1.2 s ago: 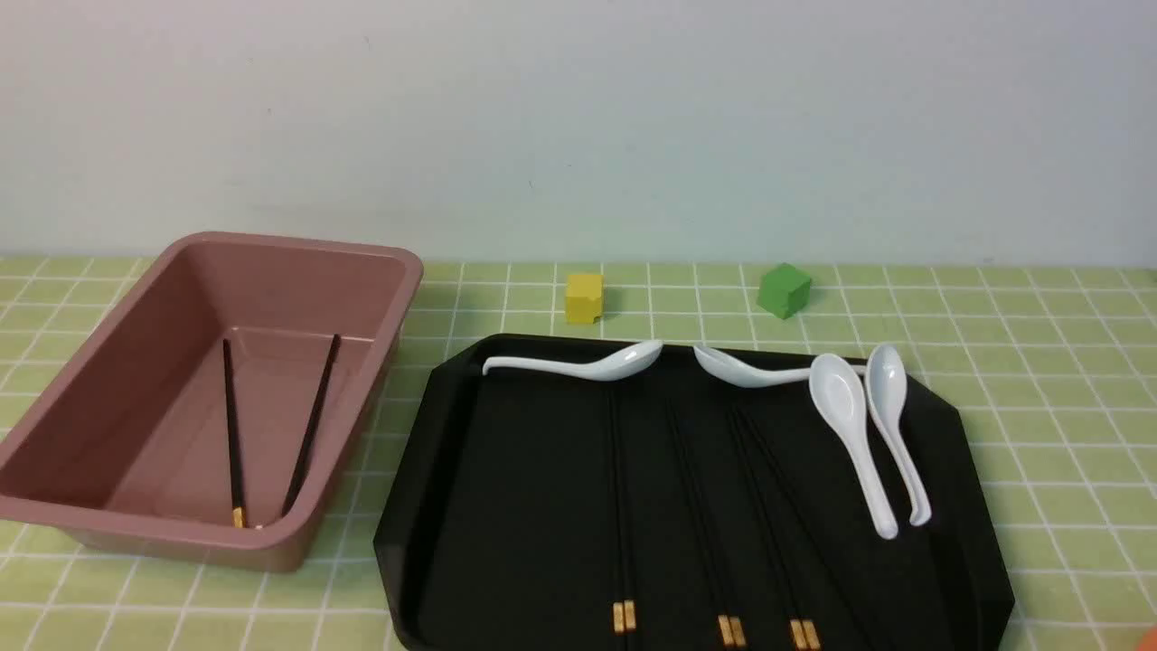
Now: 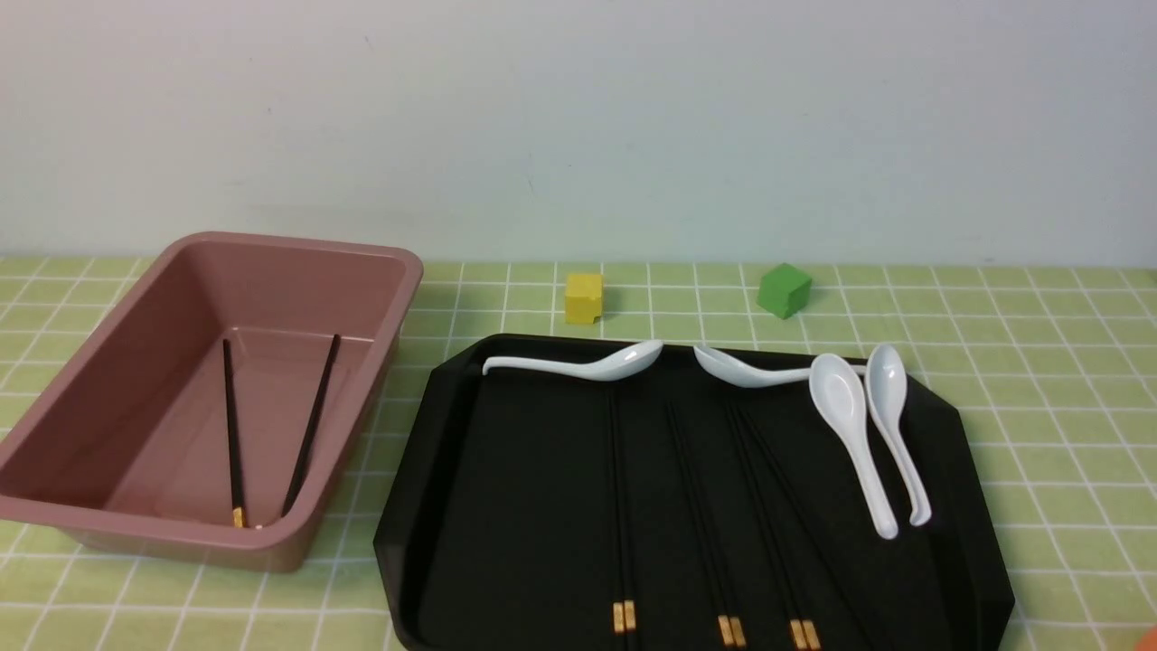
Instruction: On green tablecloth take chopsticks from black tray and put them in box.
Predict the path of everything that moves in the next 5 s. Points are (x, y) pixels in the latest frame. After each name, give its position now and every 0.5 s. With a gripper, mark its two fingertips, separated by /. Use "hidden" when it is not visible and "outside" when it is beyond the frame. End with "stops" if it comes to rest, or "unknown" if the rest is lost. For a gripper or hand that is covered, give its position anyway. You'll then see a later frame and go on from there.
pair of black chopsticks with gold bands: (620, 521) (620, 521) (620, 521) (620, 521) (620, 521) (620, 521) (620, 521) (629, 510) (673, 459) (492, 260) (218, 362)
robot's left gripper: outside outside outside (121, 566)/(121, 566) outside (443, 612)/(449, 611) (570, 512)/(626, 512) (591, 542)/(643, 543) (661, 549)/(679, 550) (490, 198)/(512, 199) (170, 397)/(190, 392)

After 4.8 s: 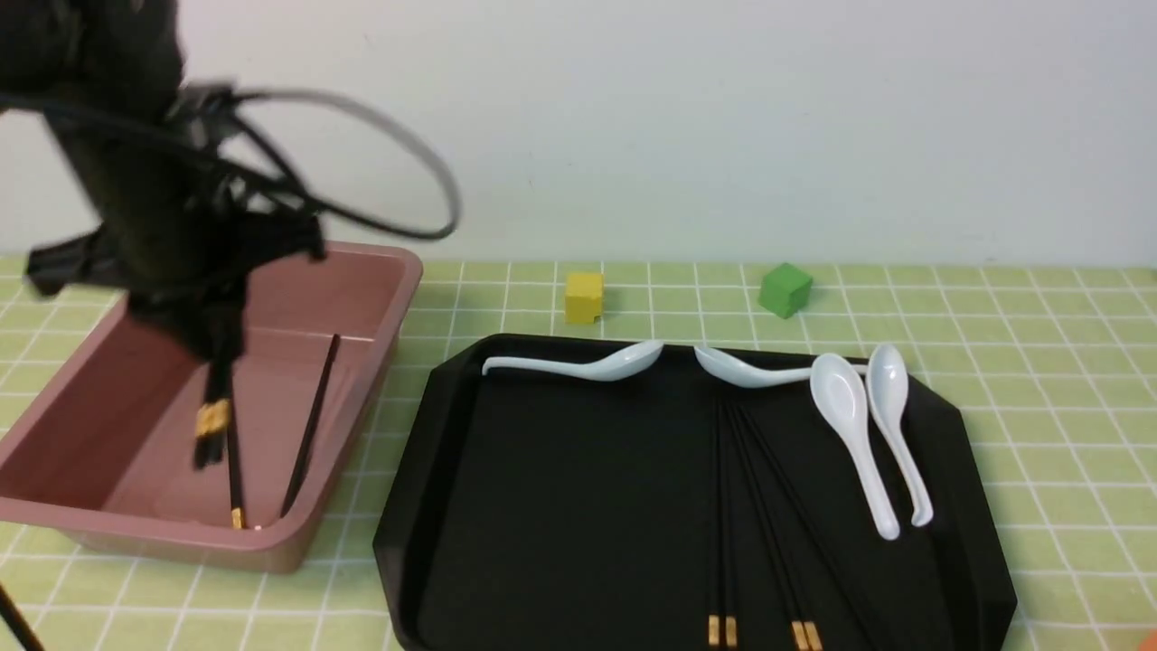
pair of black chopsticks with gold bands: (222, 347) (210, 383) (239, 418) (255, 432) stops
robot's left gripper: (213, 347)/(234, 343) (187, 390)/(208, 383) (175, 338)/(206, 330) (39, 377)/(39, 377) (111, 549)/(111, 549) (95, 499)/(96, 499) (95, 499)/(95, 499) outside outside stops

